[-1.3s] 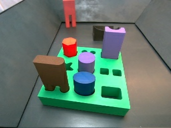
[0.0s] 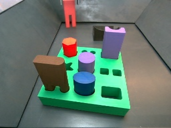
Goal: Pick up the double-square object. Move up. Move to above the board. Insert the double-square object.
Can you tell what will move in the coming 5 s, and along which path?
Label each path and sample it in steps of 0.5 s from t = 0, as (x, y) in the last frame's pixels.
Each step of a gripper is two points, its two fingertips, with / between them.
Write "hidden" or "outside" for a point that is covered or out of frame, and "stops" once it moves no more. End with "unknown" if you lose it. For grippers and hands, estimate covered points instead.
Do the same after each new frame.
red double-square peg: (70, 13) (70, 13) (70, 13) (70, 13) (70, 12) (70, 10) (68, 6) (65, 3) hidden (64, 1) (65, 2)
gripper: (78, 5)/(63, 5) (78, 6)/(64, 6) (77, 9)/(64, 9) (73, 9)/(67, 9) (73, 8)/(67, 9) (74, 7)/(67, 7) outside outside outside outside outside

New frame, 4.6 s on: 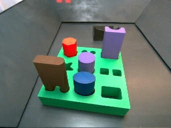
red double-square peg: (64, 1) (65, 2) (70, 3) (79, 6) (90, 9) (101, 12) (111, 21) (117, 35) (119, 45) (120, 48) (120, 47)
gripper: outside outside outside outside outside outside (122, 10)/(104, 9) (127, 31)/(111, 30) (127, 43)/(111, 42) (128, 45)/(112, 44) (127, 44)/(112, 44)

